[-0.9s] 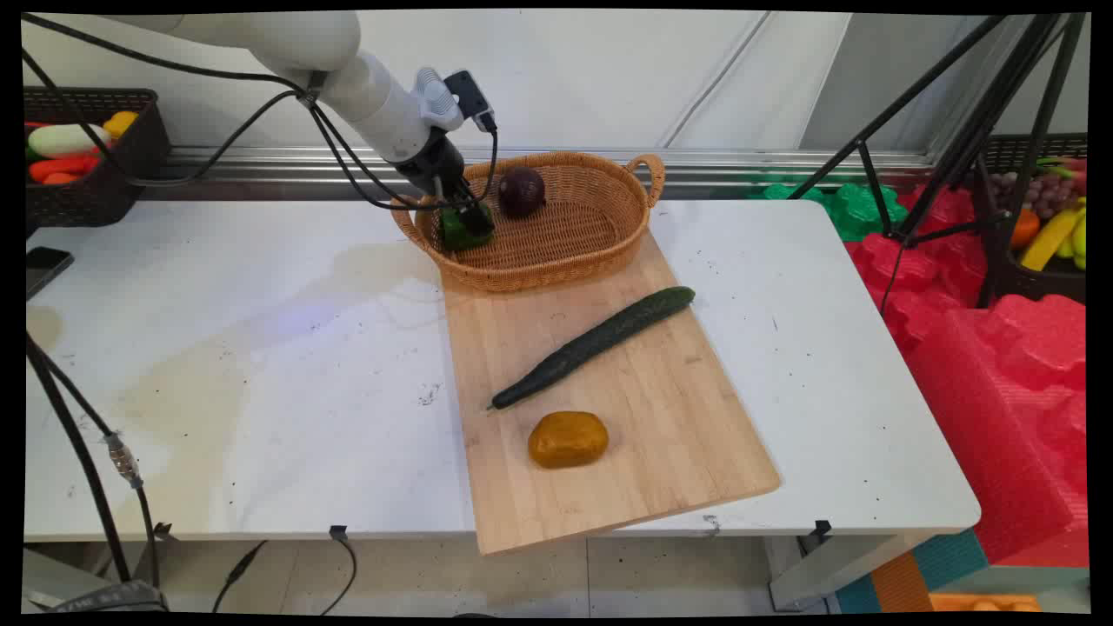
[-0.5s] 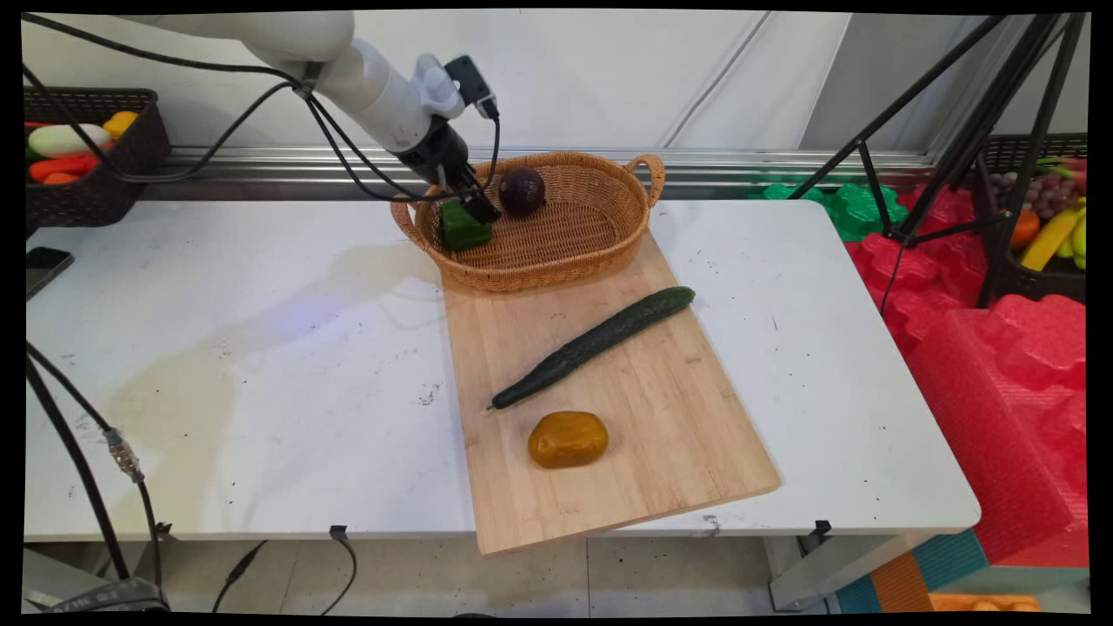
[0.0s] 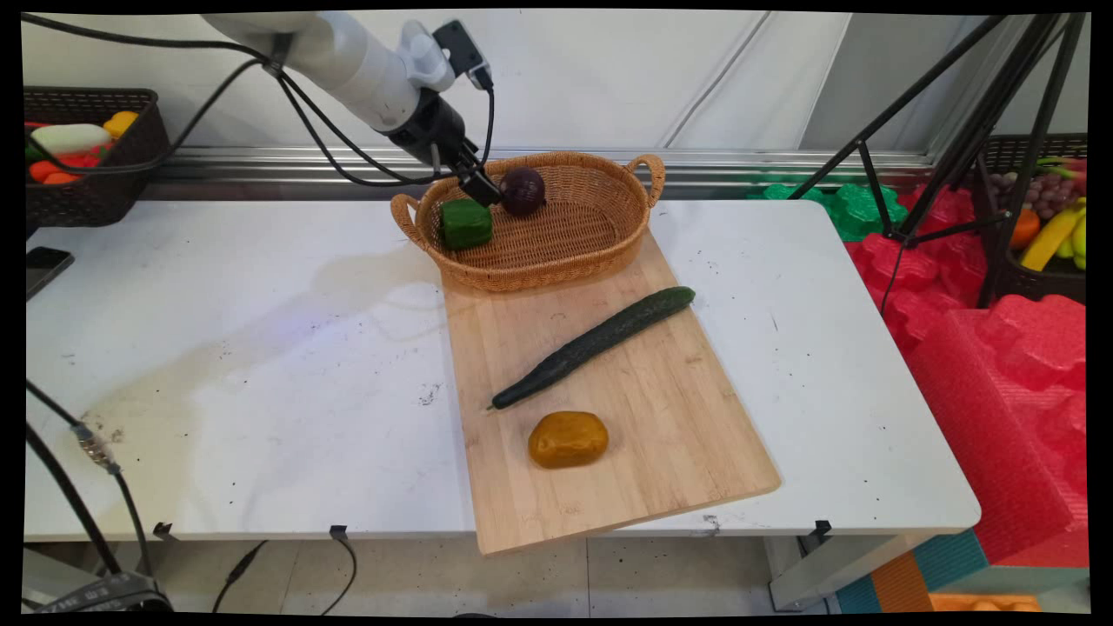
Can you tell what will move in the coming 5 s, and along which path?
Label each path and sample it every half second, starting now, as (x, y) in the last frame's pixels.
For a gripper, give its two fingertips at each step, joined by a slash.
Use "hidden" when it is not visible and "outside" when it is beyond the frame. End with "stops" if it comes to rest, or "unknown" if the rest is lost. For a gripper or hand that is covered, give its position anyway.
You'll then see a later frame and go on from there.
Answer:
long green cucumber: (595, 343) (595, 343) (595, 343) (595, 343) (595, 343) (595, 343) (595, 343) (595, 337) (603, 311) (620, 223) (599, 126)
black robot gripper: (494, 202)/(475, 176) (515, 207)/(494, 179) (546, 236)/(525, 203) (576, 274)/(556, 237) (593, 320)/(576, 283) (598, 351)/(581, 314) (603, 363)/(586, 327) (595, 351)/(587, 330) (605, 322)/(595, 301) (620, 236)/(609, 215) (600, 138)/(589, 119)

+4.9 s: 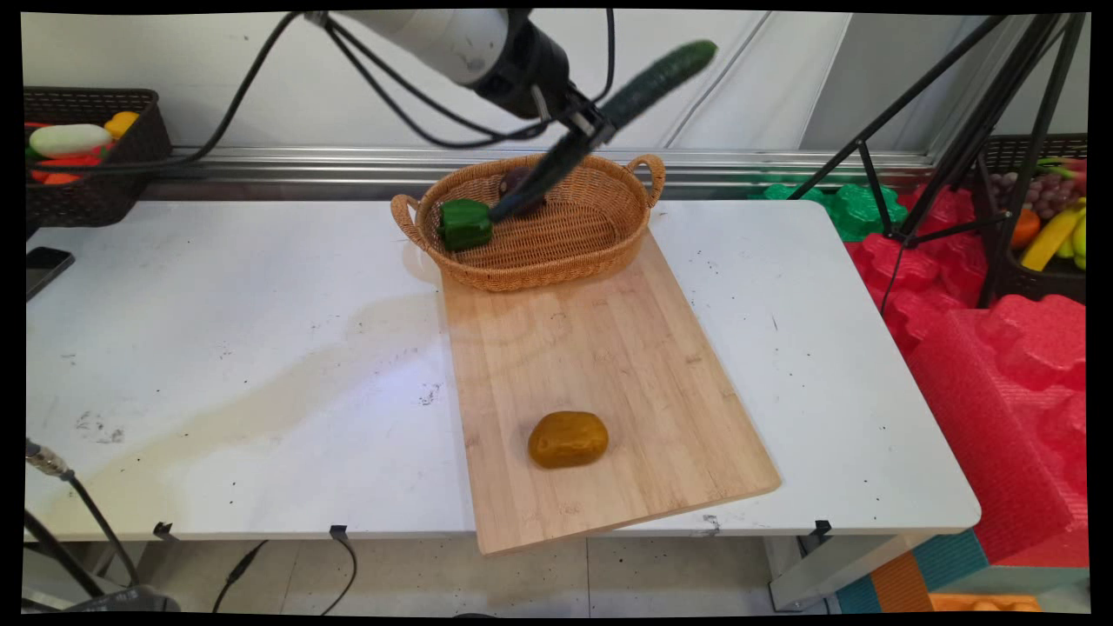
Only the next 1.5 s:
long green cucumber: (603, 123) (573, 144) (543, 191) (536, 219)
black robot gripper: (603, 136)/(593, 116) (574, 154)/(565, 135) (548, 200)/(539, 181) (544, 225)/(536, 206)

